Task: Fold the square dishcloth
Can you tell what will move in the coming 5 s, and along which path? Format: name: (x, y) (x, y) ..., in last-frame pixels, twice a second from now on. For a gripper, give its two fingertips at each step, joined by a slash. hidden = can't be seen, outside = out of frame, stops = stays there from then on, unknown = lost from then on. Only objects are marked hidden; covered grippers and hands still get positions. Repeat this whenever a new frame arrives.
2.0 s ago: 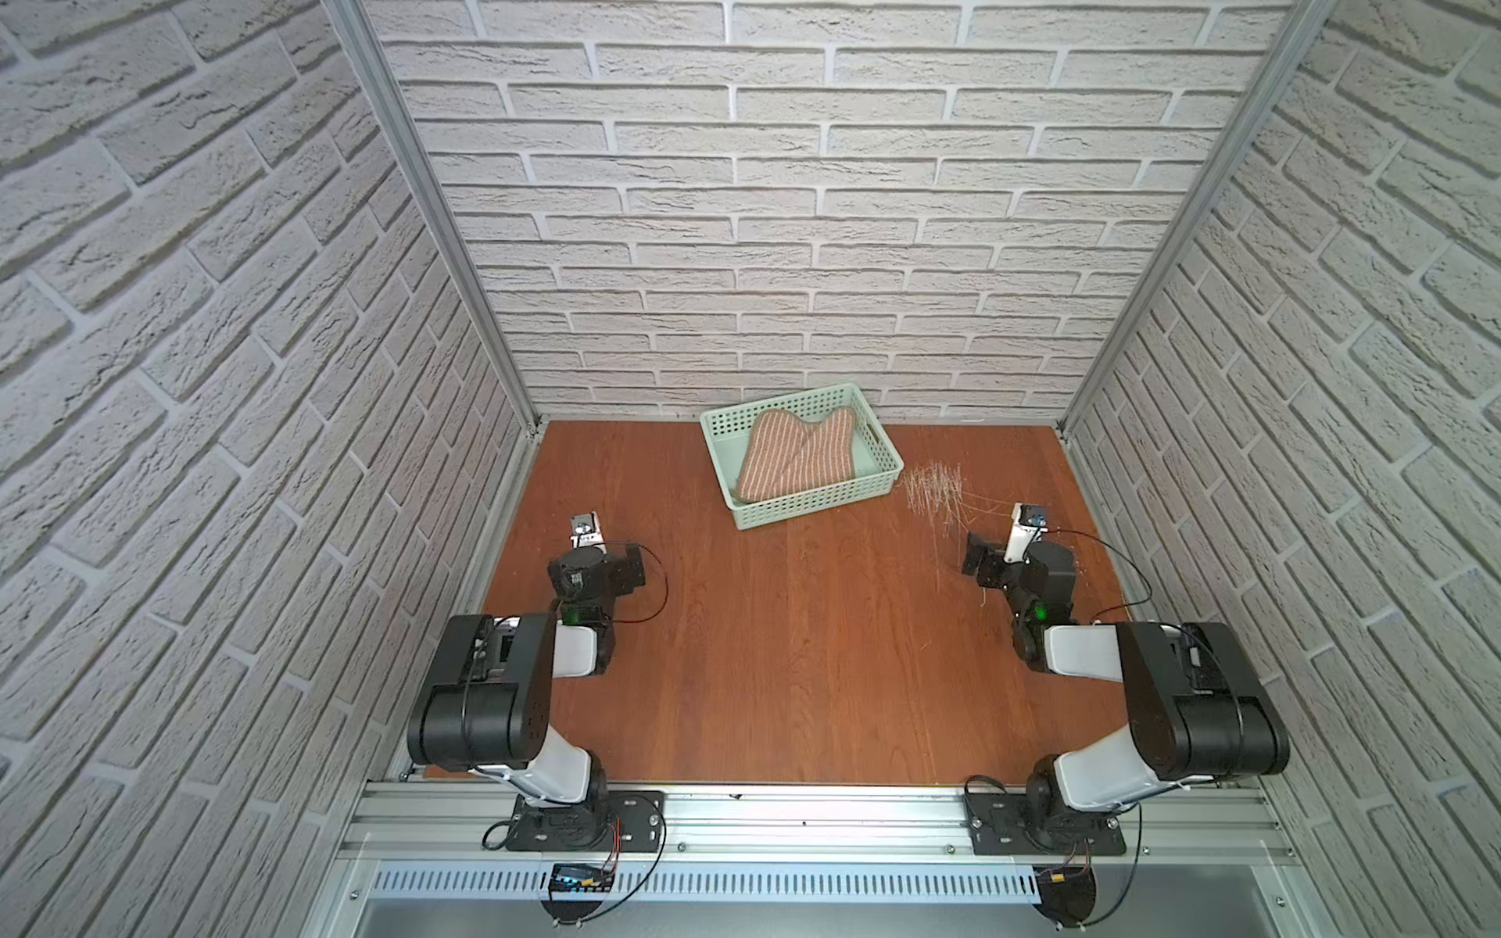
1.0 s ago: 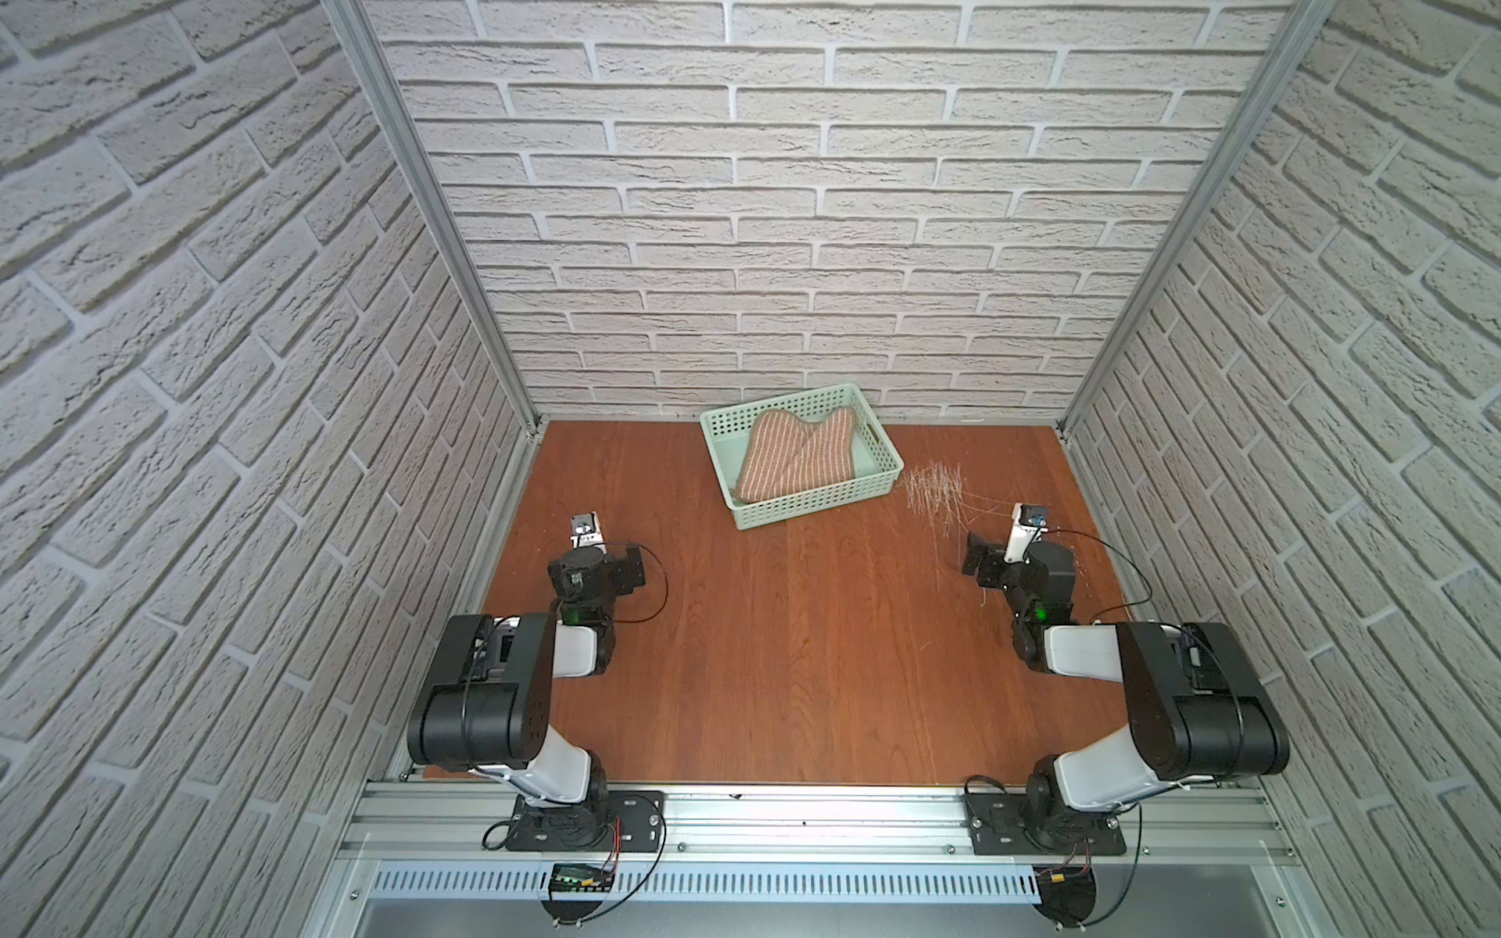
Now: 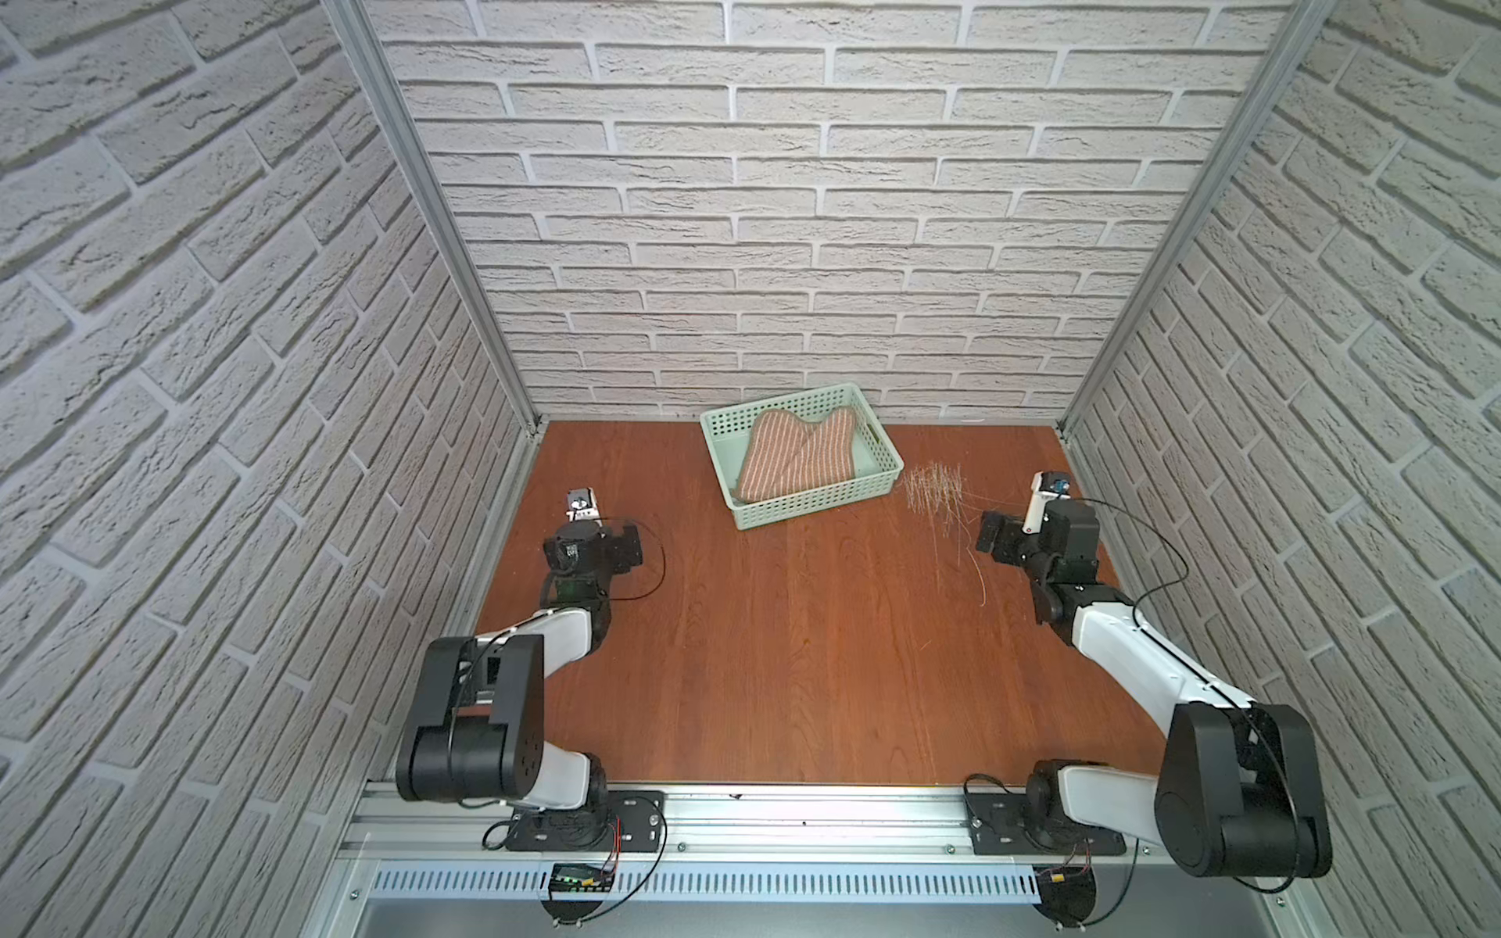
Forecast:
striped brown dishcloth: (797, 455) (797, 455) (797, 455) (797, 456) (797, 457) (799, 461) (800, 462) (828, 445) (810, 455) (812, 558) (847, 617)
robot's left gripper: (570, 535)/(626, 526) (535, 537)/(594, 510) (510, 579)/(565, 537) (509, 599)/(563, 555) (512, 609)/(565, 564) (514, 615)/(567, 569) (509, 613)/(562, 565) (516, 604)/(569, 558) (545, 590)/(597, 551) (563, 586)/(612, 549) (642, 595)/(697, 574)
robot's right gripper: (983, 514)/(1039, 526) (930, 487)/(987, 491) (857, 471)/(911, 466) (818, 461)/(867, 455) (827, 465)/(870, 464) (828, 491)/(860, 493) (840, 487)/(841, 487) (850, 411)/(851, 411) (842, 391)/(843, 391) (831, 502)/(832, 502) (897, 640)/(927, 640)

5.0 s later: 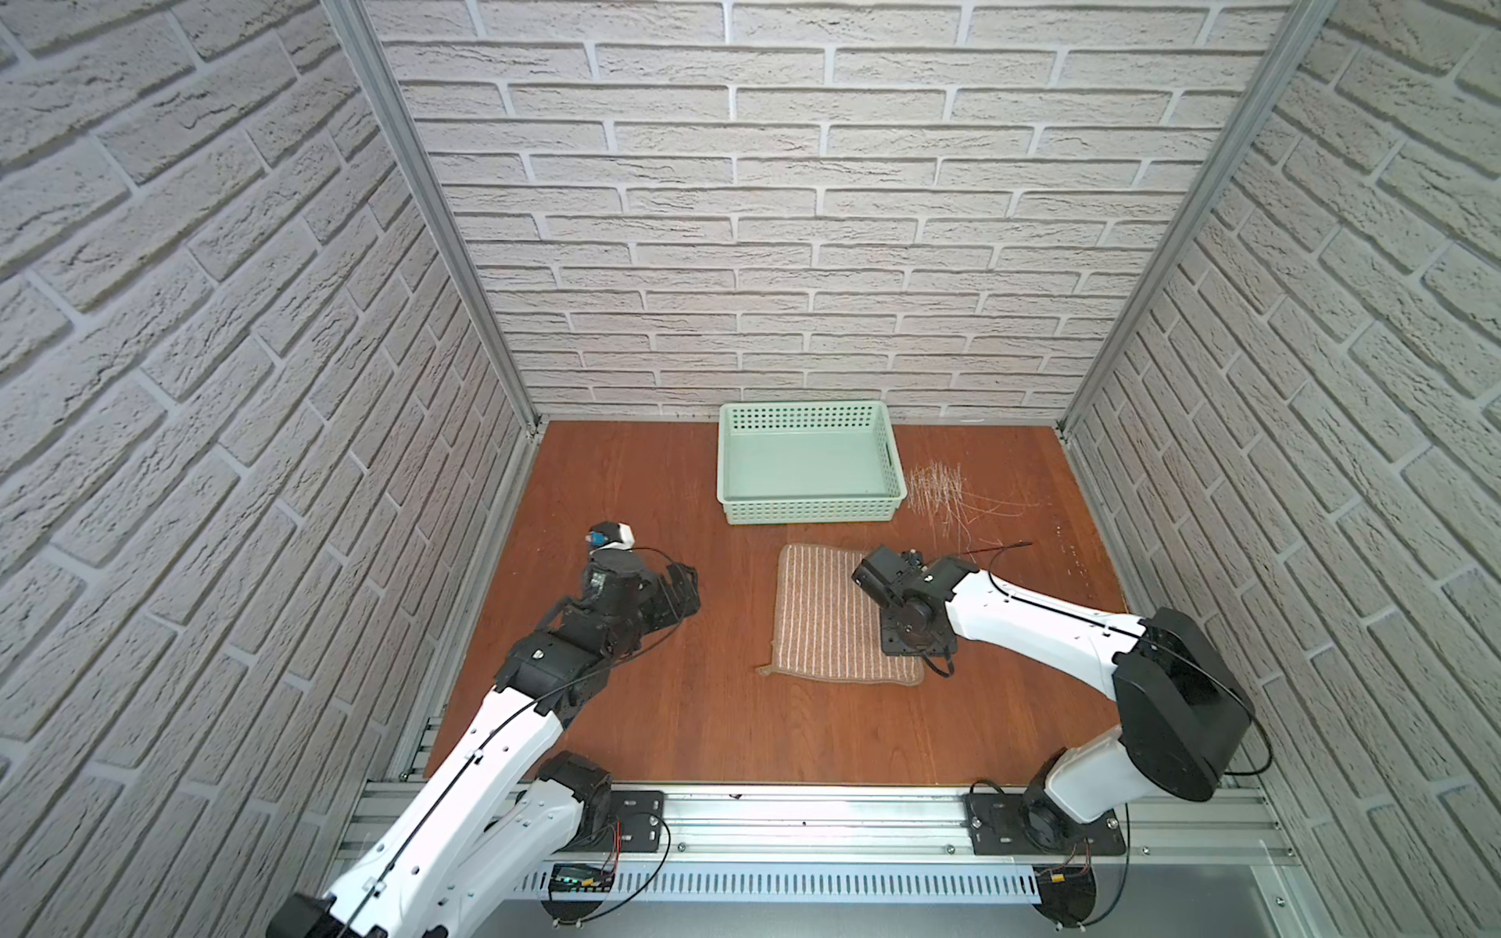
striped brown dishcloth: (847, 617) (847, 617) (847, 617) (847, 617) (847, 617) (845, 618) (844, 619) (844, 619) (842, 615) (840, 599) (837, 585)
robot's left gripper: (642, 595)/(697, 574) (726, 611)/(780, 611) (744, 558)/(785, 558) (766, 549)/(799, 551) (773, 549)/(799, 551) (788, 547)/(790, 547) (775, 557)/(776, 557) (774, 556)/(775, 557) (769, 551)/(771, 551) (782, 526)/(783, 526) (778, 512)/(780, 512)
robot's right gripper: (897, 640)/(927, 640) (919, 584)/(952, 591) (914, 572)/(934, 578) (906, 568)/(922, 573) (911, 572)/(925, 577) (906, 559)/(919, 563) (894, 556)/(905, 559) (891, 554)/(901, 555) (899, 553)/(899, 554) (902, 534)/(903, 534) (903, 519)/(903, 519)

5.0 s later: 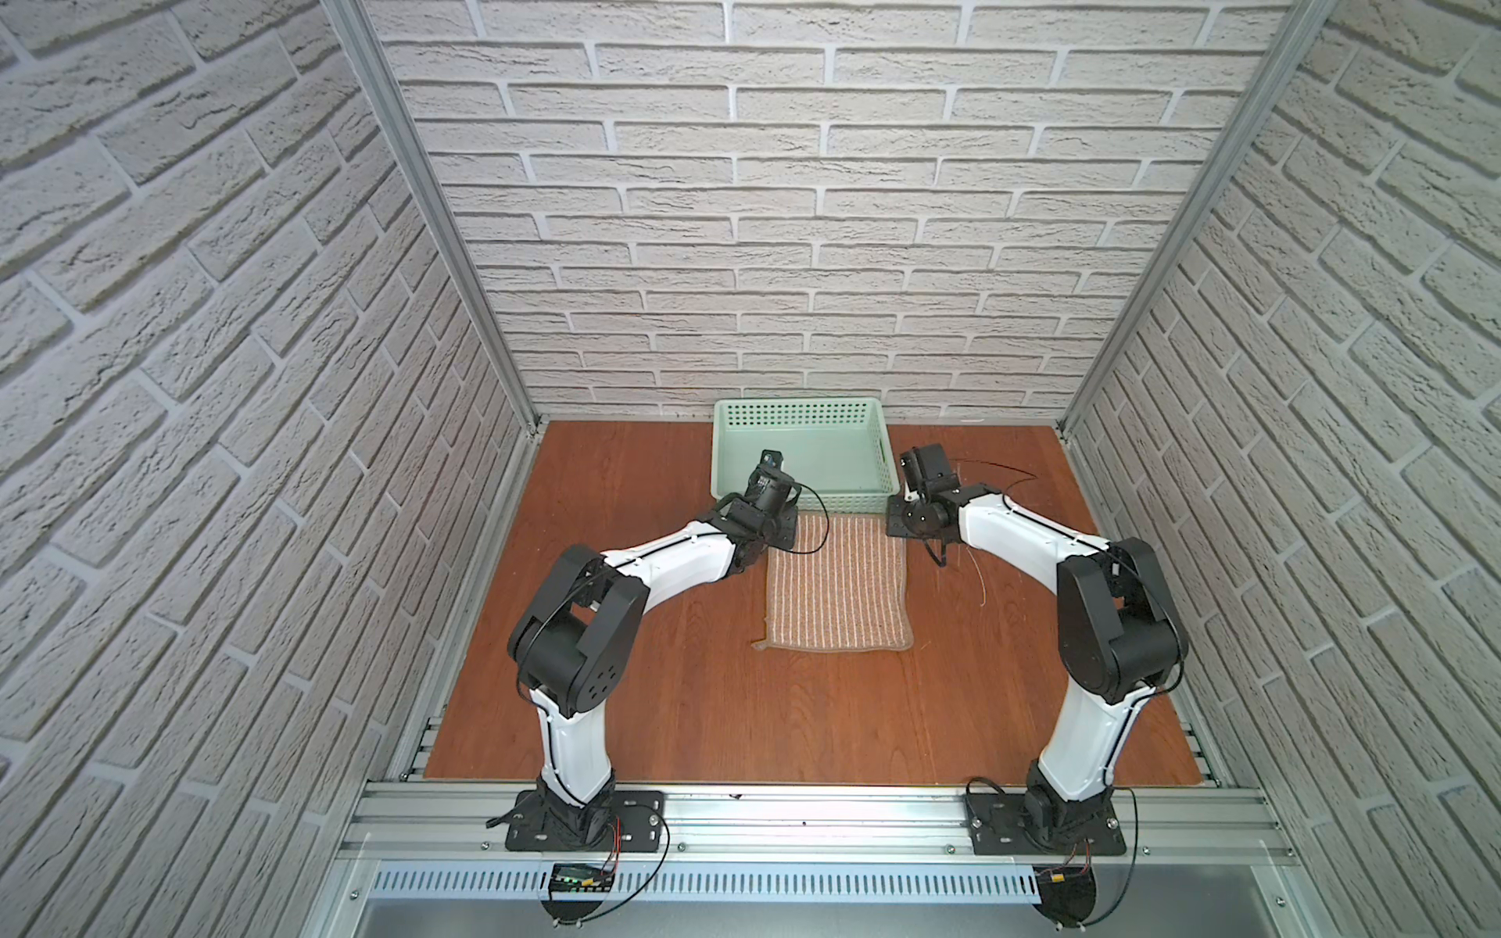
striped brown dishcloth: (837, 584) (837, 593) (835, 604) (835, 620) (837, 626) (840, 628) (840, 628) (840, 629) (840, 631) (844, 635) (844, 643)
robot's left gripper: (777, 514)/(779, 514) (774, 529)/(775, 530) (767, 550)/(769, 551) (768, 584)/(770, 585) (768, 593)/(769, 593) (766, 603)/(768, 603) (765, 612)/(767, 612) (763, 617)/(765, 617) (761, 628)/(769, 630) (759, 638)/(776, 641) (756, 645)/(777, 650)
robot's right gripper: (903, 520)/(904, 520) (910, 533)/(911, 533) (906, 558)/(907, 558) (906, 588)/(906, 588) (912, 598)/(912, 598) (913, 611)/(913, 611) (911, 623)/(912, 623) (908, 628)/(908, 628) (910, 634)/(912, 634) (915, 643)/(926, 644) (934, 650)/(946, 652)

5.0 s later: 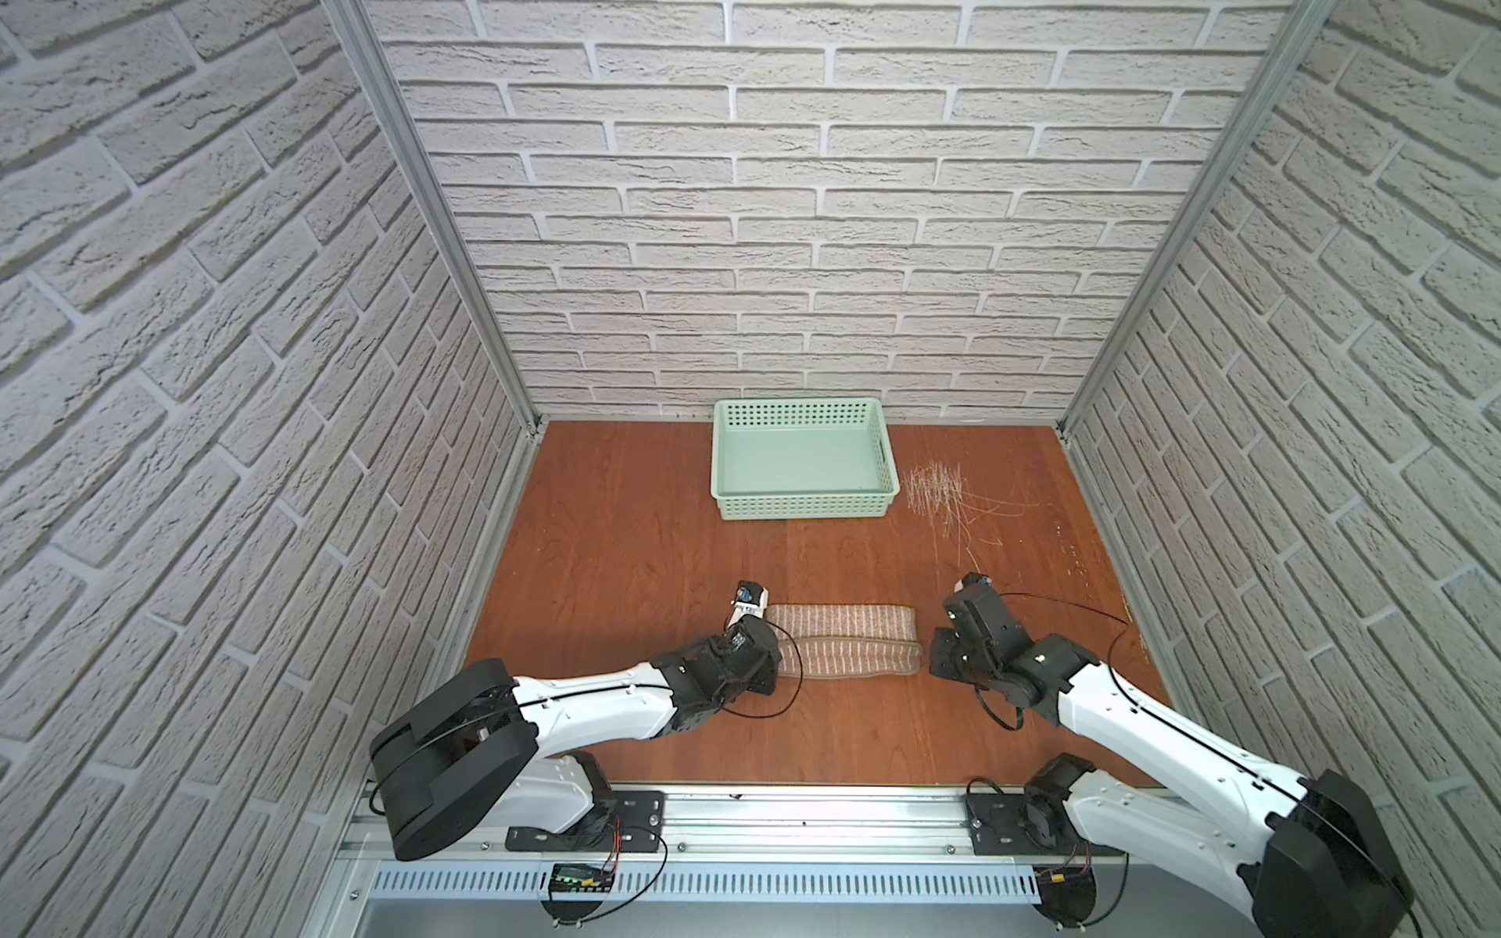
robot's left gripper: (757, 645)/(777, 649) (742, 645)/(791, 657) (741, 644)/(789, 656) (735, 650)/(783, 661) (732, 647)/(781, 658) (727, 649)/(780, 658) (705, 636)/(757, 633) (719, 634)/(748, 627) (762, 645)/(782, 638) (772, 653)/(788, 647) (760, 665)/(775, 659)
robot's right gripper: (933, 649)/(944, 652) (928, 647)/(940, 650) (869, 619)/(874, 620) (797, 625)/(798, 625) (796, 653)/(796, 653) (800, 672)/(800, 672) (800, 671)/(800, 671) (799, 659)/(802, 659) (836, 642)/(842, 642) (875, 661)/(881, 662) (900, 672)/(906, 674)

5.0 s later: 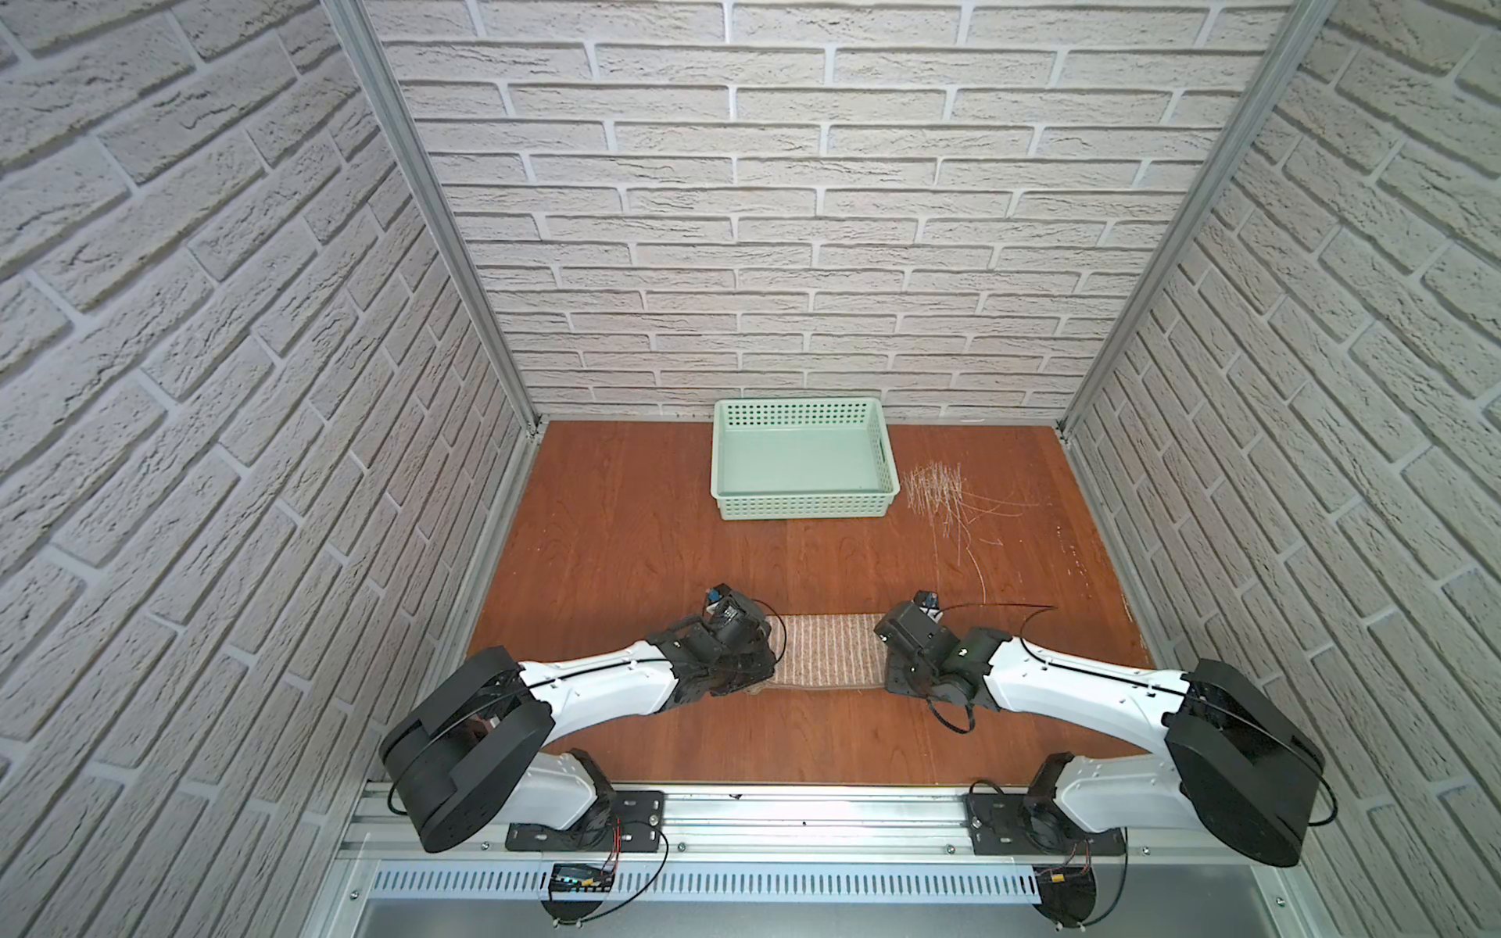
striped brown dishcloth: (835, 652) (837, 652) (840, 652) (841, 650) (845, 647) (847, 645) (848, 643) (840, 631) (823, 619) stops
robot's left gripper: (759, 665)/(774, 659) (755, 651)/(772, 644) (778, 617)/(794, 612) (771, 615)/(785, 609) (771, 607)/(782, 601) (795, 594)/(809, 591) (786, 625)/(798, 621) (782, 608)/(792, 603) (766, 597)/(785, 590) (764, 582)/(797, 572) (710, 629)/(752, 615)
robot's right gripper: (900, 672)/(906, 673) (907, 648)/(917, 649) (884, 618)/(893, 619) (880, 618)/(887, 619) (887, 611)/(893, 612) (893, 599)/(900, 601) (909, 612)/(916, 614) (914, 606)/(920, 608) (912, 585)/(917, 587) (931, 585)/(943, 589) (935, 633)/(948, 637)

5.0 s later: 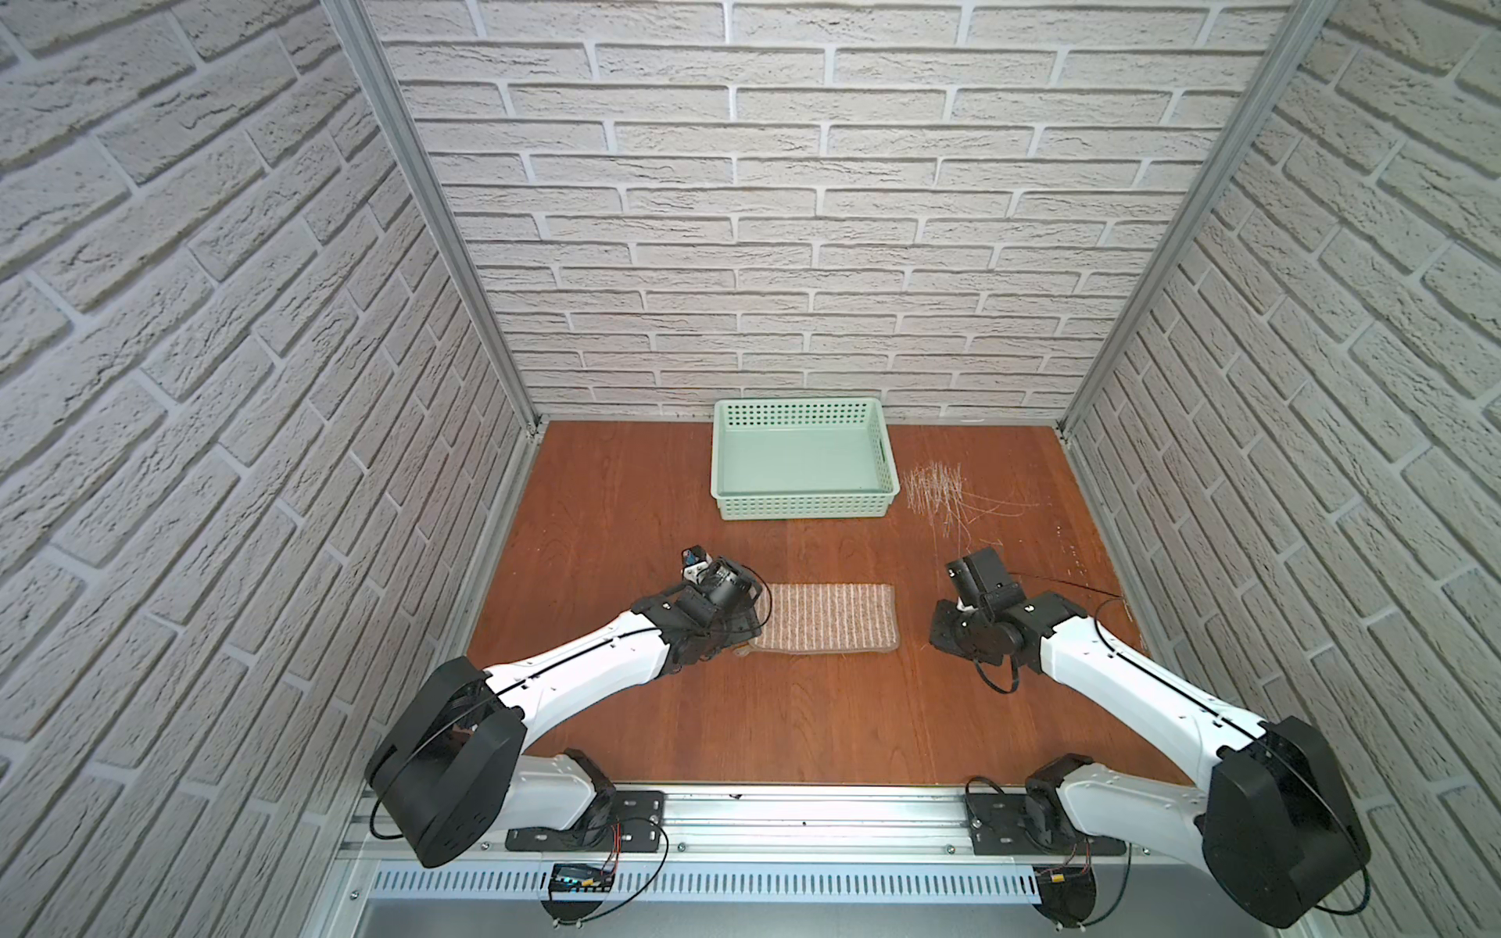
robot's left gripper: (710, 629)/(752, 615) (715, 648)/(757, 634) (725, 641)/(762, 629) (728, 639)/(761, 628) (730, 638)/(761, 628) (736, 637)/(761, 627) (745, 628)/(763, 617) (746, 627)/(757, 619) (752, 628)/(757, 623) (761, 627)/(765, 623) (766, 631)/(770, 627)
robot's right gripper: (935, 633)/(948, 637) (929, 638)/(944, 643) (925, 639)/(941, 646) (903, 635)/(919, 642) (887, 620)/(899, 627) (897, 626)/(898, 626) (896, 610)/(897, 611) (845, 614)/(846, 614) (811, 618)/(812, 618) (792, 620)/(793, 620) (784, 618)/(784, 618)

